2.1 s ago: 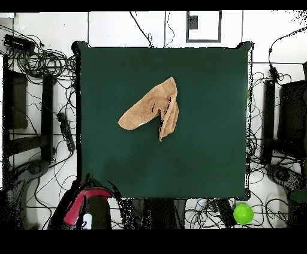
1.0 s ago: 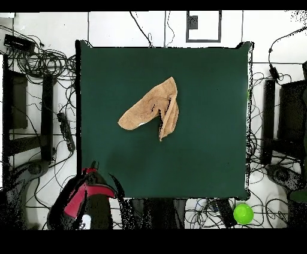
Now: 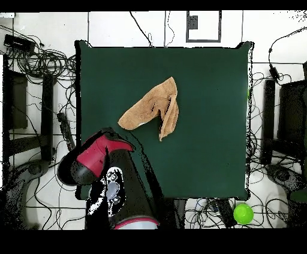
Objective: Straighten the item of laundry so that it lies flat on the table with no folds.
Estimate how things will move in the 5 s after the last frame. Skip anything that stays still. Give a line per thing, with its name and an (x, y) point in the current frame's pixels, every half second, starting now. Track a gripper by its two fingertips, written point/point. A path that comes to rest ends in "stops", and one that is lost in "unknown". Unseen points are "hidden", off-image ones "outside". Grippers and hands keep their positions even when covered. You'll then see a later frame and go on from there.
gripper: (105, 137)/(110, 129) (107, 124)/(113, 117) (108, 111)/(115, 104) (113, 96)/(120, 89) (124, 83)/(131, 75) (138, 73)/(144, 64) (155, 72)/(162, 64) (171, 81)/(179, 73) (171, 85)/(179, 77) (164, 84)/(171, 75) (156, 83)/(163, 75)

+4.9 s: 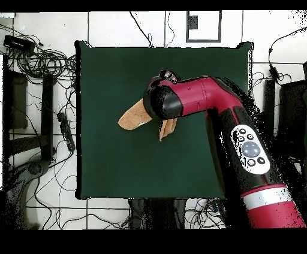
tan towel: (154, 108) (154, 108) (154, 108) (154, 108) (153, 107) (153, 106) (152, 106) (151, 104) (150, 101) (148, 98) (147, 97)
gripper: (158, 83)/(165, 74) (153, 87)/(159, 79) (152, 96)/(158, 89) (149, 104)/(155, 97) (149, 101)/(154, 94) (148, 98)/(155, 92) (148, 96)/(154, 89) (147, 93)/(153, 87) (144, 88)/(151, 82) (143, 85)/(150, 80) (143, 85)/(151, 80)

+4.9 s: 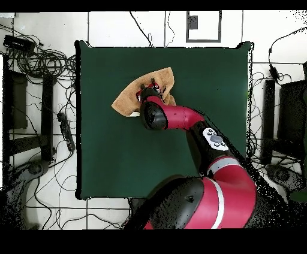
tan towel: (147, 97) (147, 97) (146, 97) (143, 98) (136, 105) (129, 117) (126, 128) (125, 132) (126, 132) (127, 132) (129, 132)
gripper: (143, 85)/(150, 80) (143, 85)/(151, 81) (141, 85)/(150, 82) (138, 87)/(147, 84) (127, 96)/(135, 92) (118, 110)/(126, 107) (110, 125)/(119, 123) (109, 130)/(117, 128) (112, 129)/(120, 127) (117, 129)/(117, 129) (119, 130)/(119, 130)

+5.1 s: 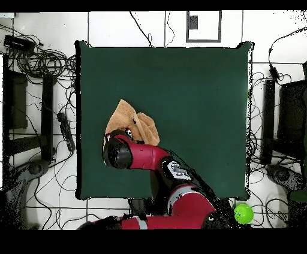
gripper: (119, 129)/(119, 129) (122, 126)/(122, 126) (124, 125)/(125, 125) (120, 127)/(129, 124) (125, 127)/(134, 124) (137, 124)/(146, 121) (157, 111)/(167, 107) (170, 110)/(179, 106) (176, 111)/(185, 107) (174, 113)/(183, 109) (169, 120)/(179, 116)

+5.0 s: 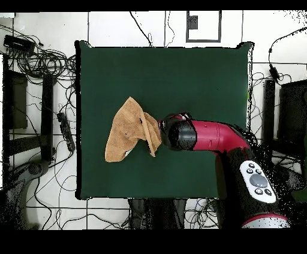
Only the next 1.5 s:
gripper: (170, 119)/(179, 116) (163, 126)/(173, 123) (155, 134)/(164, 130) (145, 133)/(154, 129)

